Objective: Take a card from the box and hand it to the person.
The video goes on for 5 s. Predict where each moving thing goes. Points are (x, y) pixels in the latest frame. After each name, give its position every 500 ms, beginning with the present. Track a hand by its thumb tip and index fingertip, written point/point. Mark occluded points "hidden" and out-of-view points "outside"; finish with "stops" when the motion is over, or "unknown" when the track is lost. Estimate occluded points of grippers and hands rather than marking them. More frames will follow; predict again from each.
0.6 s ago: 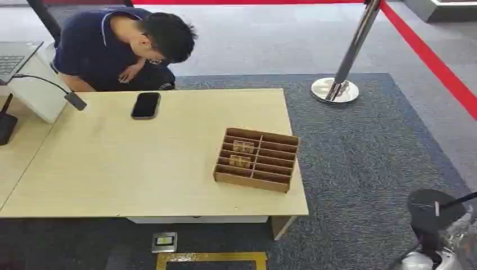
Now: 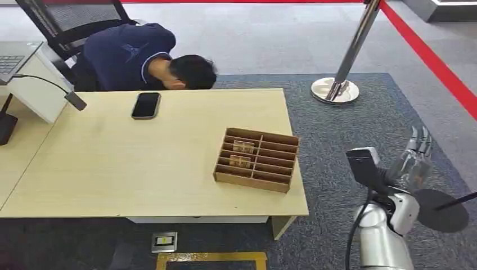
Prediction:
tan printed card: hidden hidden (125, 83) hidden hidden (92, 78) stops
five-fingered robot hand: (380, 171)/(414, 127) (310, 151)/(332, 113) (240, 132)/(251, 99) (236, 135)/(242, 114) (231, 139)/(234, 124) (227, 144)/(228, 129) (230, 148)/(234, 132) (235, 149)/(239, 134) (238, 150)/(240, 139) (240, 150)/(241, 142) (240, 150)/(241, 143)
human hand on the left: outside outside (124, 81)/(122, 89) (117, 68)/(121, 77) (107, 64)/(113, 74) (92, 74)/(97, 83) (85, 76)/(92, 85) stops
human hand on the right: outside outside (125, 71)/(128, 76) (115, 64)/(117, 72) (105, 64)/(107, 73) (94, 72)/(98, 81) (94, 72)/(99, 81) (97, 73)/(103, 81) (94, 74)/(100, 82) stops

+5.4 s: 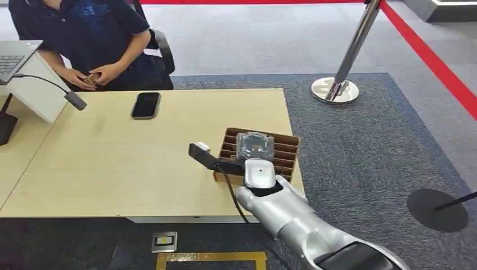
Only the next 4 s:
tan printed card: (243, 147) (229, 134) (224, 113) hidden hidden hidden (178, 121) (162, 126) (155, 125)
tan printed card: (92, 78) (94, 80) (102, 99) (105, 107) stops
five-fingered robot hand: (239, 149)/(241, 143) (226, 136)/(227, 130) (221, 116)/(221, 109) (222, 114)/(223, 106) (223, 120)/(224, 113) (212, 119)/(213, 112) (178, 123)/(178, 115) (167, 135)/(168, 119) (151, 153)/(160, 109)
human hand on the left: (88, 78)/(95, 88) (83, 76)/(90, 89) (87, 81)/(89, 91) (74, 82)/(76, 90) (72, 83)/(75, 90) (72, 82)/(74, 90) (69, 81)/(72, 89) stops
human hand on the right: (89, 72)/(95, 81) (93, 73)/(97, 82) (99, 93)/(104, 98) (101, 94)/(106, 99) (150, 87)/(154, 92) (200, 119)/(215, 119) (173, 116)/(183, 121) (164, 117)/(173, 124) (154, 105)/(163, 117)

